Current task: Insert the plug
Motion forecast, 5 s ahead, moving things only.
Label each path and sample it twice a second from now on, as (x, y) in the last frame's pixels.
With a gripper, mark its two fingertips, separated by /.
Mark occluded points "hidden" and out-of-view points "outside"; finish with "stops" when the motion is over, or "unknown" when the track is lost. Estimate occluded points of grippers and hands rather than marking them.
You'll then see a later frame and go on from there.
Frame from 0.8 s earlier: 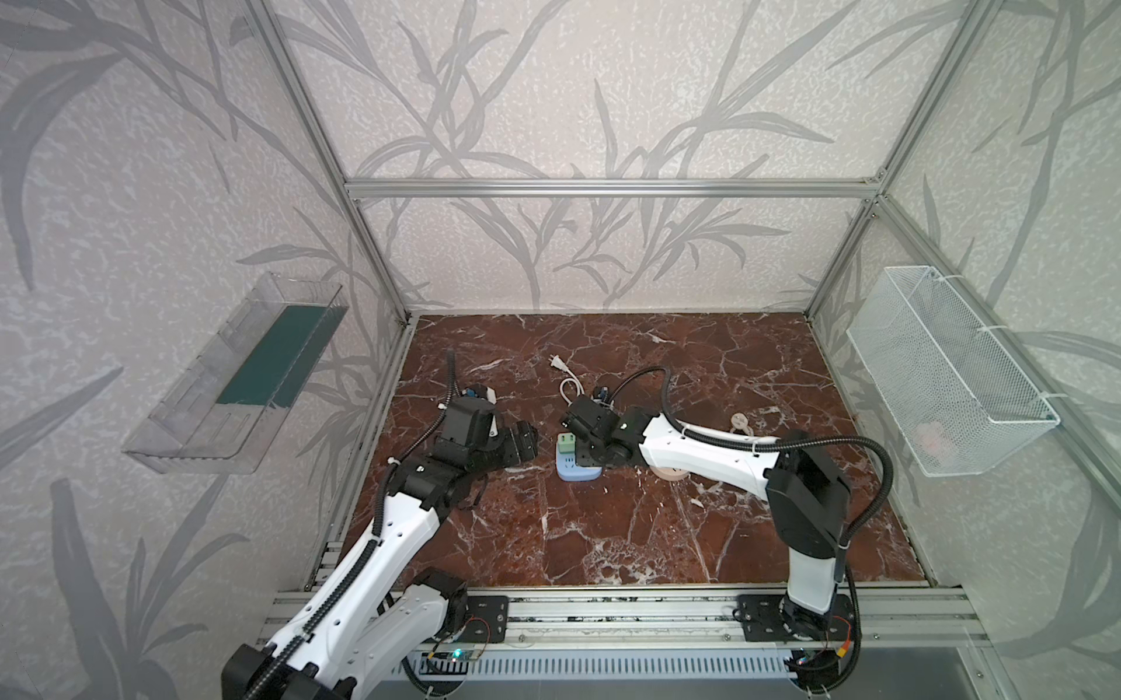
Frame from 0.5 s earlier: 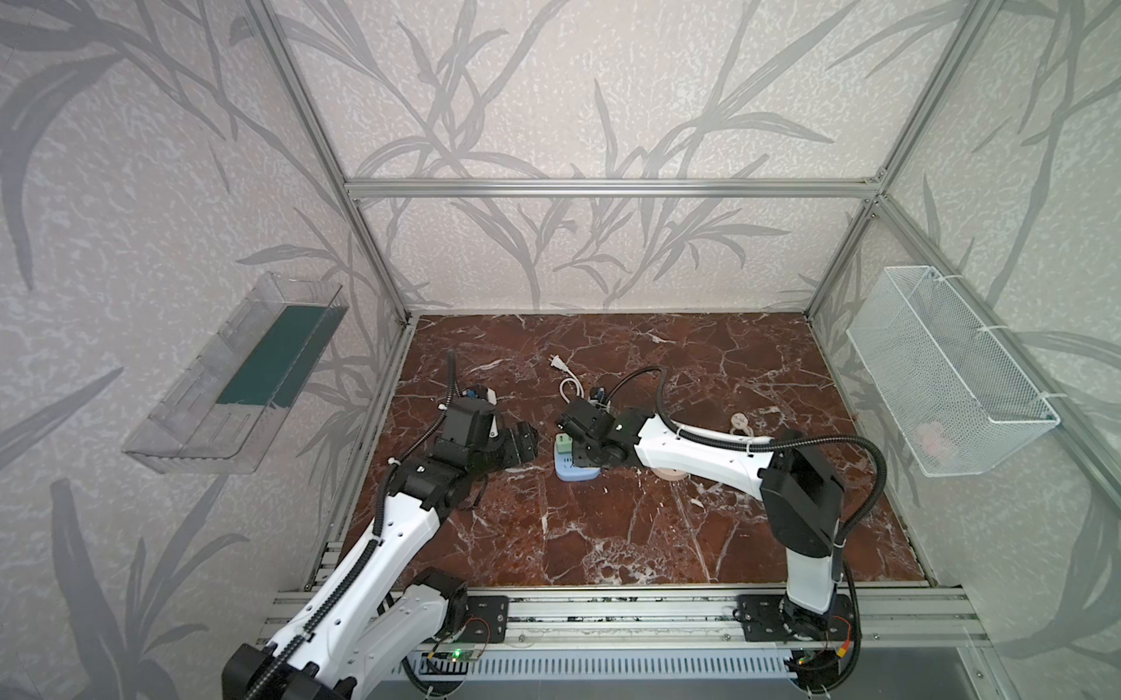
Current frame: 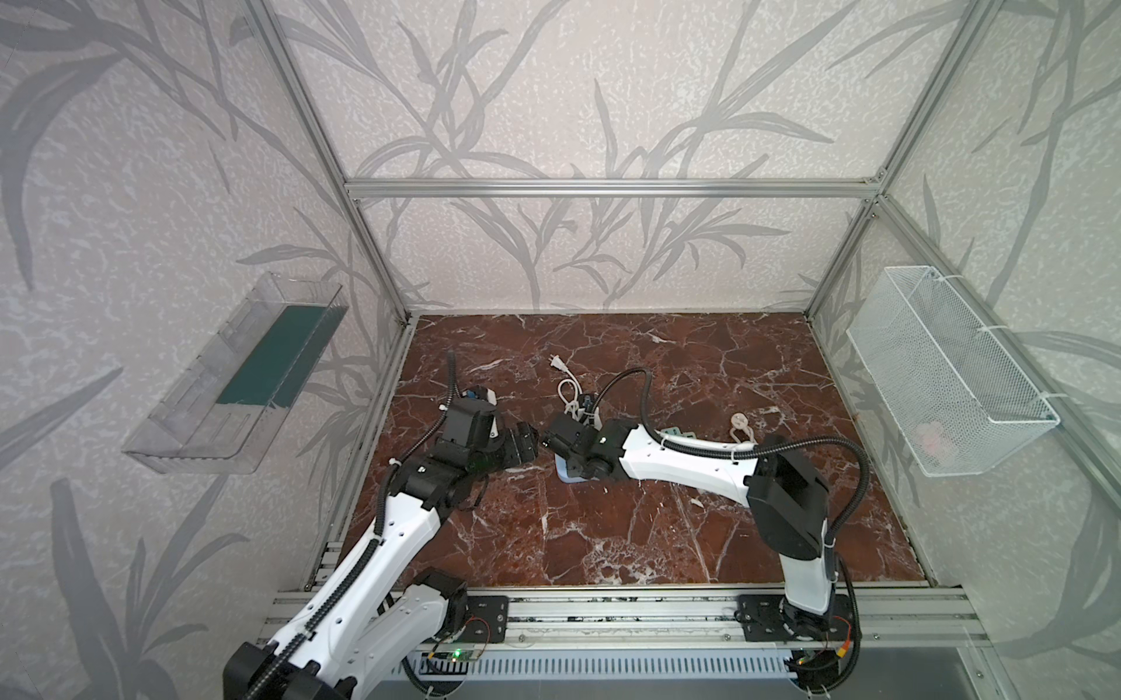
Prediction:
robot's left gripper: (498, 446)/(537, 434) (498, 446)/(537, 434) (497, 447)/(536, 434) (497, 447)/(535, 434) (494, 447)/(534, 434) (486, 437)/(528, 423) (506, 426)/(553, 423) (468, 419)/(514, 413) (429, 421)/(473, 411) (429, 417)/(471, 406) (432, 411)/(474, 402)
robot's right gripper: (584, 453)/(597, 451) (584, 457)/(597, 456) (585, 456)/(598, 455) (584, 453)/(597, 453) (577, 462)/(610, 457) (616, 435)/(662, 428) (683, 431)/(732, 430) (685, 444)/(732, 439) (686, 452)/(732, 444) (696, 434)/(744, 424) (749, 411)/(795, 417)

